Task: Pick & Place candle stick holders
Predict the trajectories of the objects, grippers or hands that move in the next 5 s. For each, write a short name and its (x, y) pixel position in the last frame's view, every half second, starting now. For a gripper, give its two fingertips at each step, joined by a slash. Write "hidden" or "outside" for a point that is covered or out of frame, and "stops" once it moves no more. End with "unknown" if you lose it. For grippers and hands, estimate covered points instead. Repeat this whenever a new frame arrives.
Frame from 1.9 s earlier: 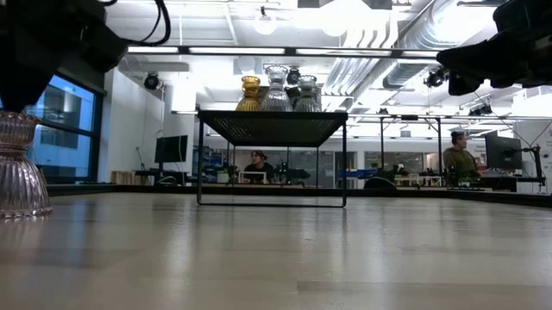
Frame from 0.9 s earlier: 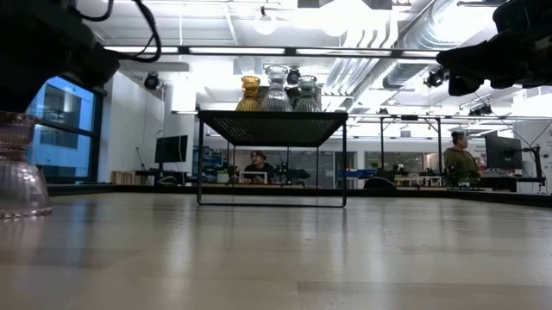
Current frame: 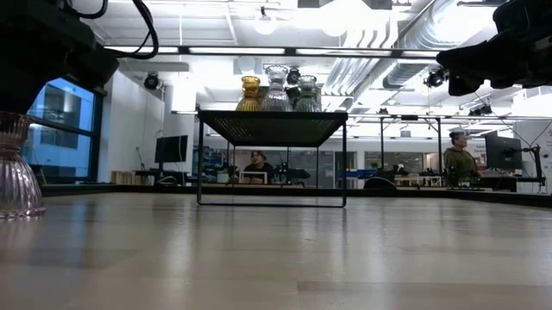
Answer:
pink ribbed glass candle holder: (3, 165) (3, 165) (5, 164) (10, 163) (26, 162) (67, 132) (119, 90) (181, 54) (207, 66) (217, 69) (225, 66)
robot's left gripper: outside/(2, 125) outside (1, 124)/(3, 123) (13, 122)/(14, 121) (31, 121)/(32, 120) (69, 99)/(70, 99) (115, 54)/(116, 53) (179, 29)/(180, 28) (197, 44)/(198, 43) (214, 60)/(215, 60) (221, 59)/(222, 58)

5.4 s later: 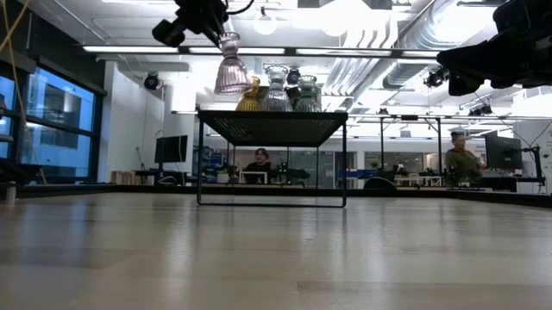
pink ribbed glass candle holder: (231, 64) (230, 78) (235, 87) stops
robot's left gripper: (221, 47)/(222, 46) (222, 66)/(222, 66) (227, 70)/(228, 70) (228, 72)/(229, 71) (227, 73)/(231, 70) (225, 74)/(233, 68) (222, 67)/(235, 57) (221, 32)/(230, 22) (191, 35)/(194, 26) (161, 72)/(155, 64) (132, 68)/(118, 61)

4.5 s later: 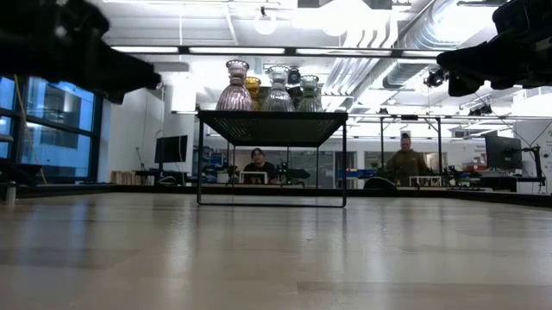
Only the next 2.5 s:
robot's left gripper: (161, 72)/(155, 64) (132, 68)/(118, 61) (122, 68)/(104, 60) stops

